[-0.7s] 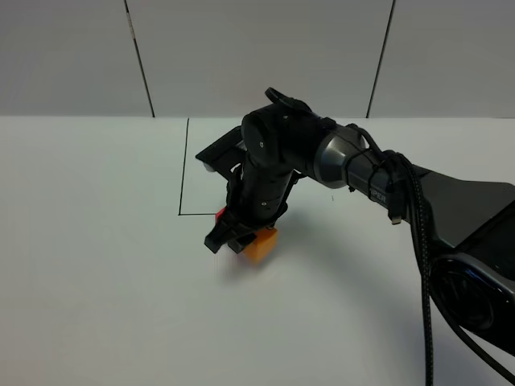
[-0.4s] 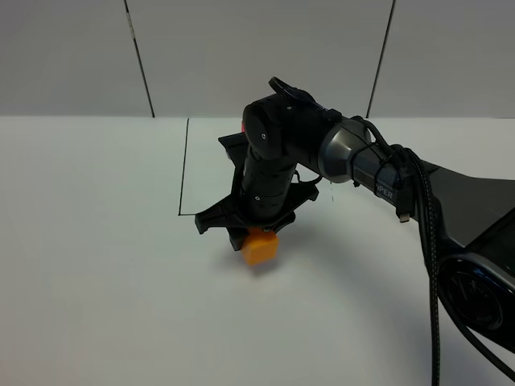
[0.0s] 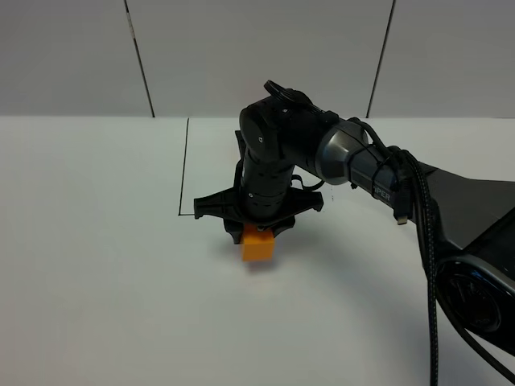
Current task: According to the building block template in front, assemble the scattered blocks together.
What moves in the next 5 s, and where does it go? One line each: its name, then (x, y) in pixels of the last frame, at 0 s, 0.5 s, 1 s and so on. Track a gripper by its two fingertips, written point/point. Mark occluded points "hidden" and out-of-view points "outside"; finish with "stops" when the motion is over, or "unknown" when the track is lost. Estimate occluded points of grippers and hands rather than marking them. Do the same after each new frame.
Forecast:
orange block: (257, 242) (260, 250) (262, 258) (263, 263) stops
black robot gripper: (237, 243)/(275, 239) (241, 251)/(277, 248) (244, 260)/(279, 256) (246, 265)/(280, 261) (238, 266)/(287, 261) (219, 249)/(293, 244) (243, 182)/(322, 182) (397, 141)/(449, 146) outside outside outside

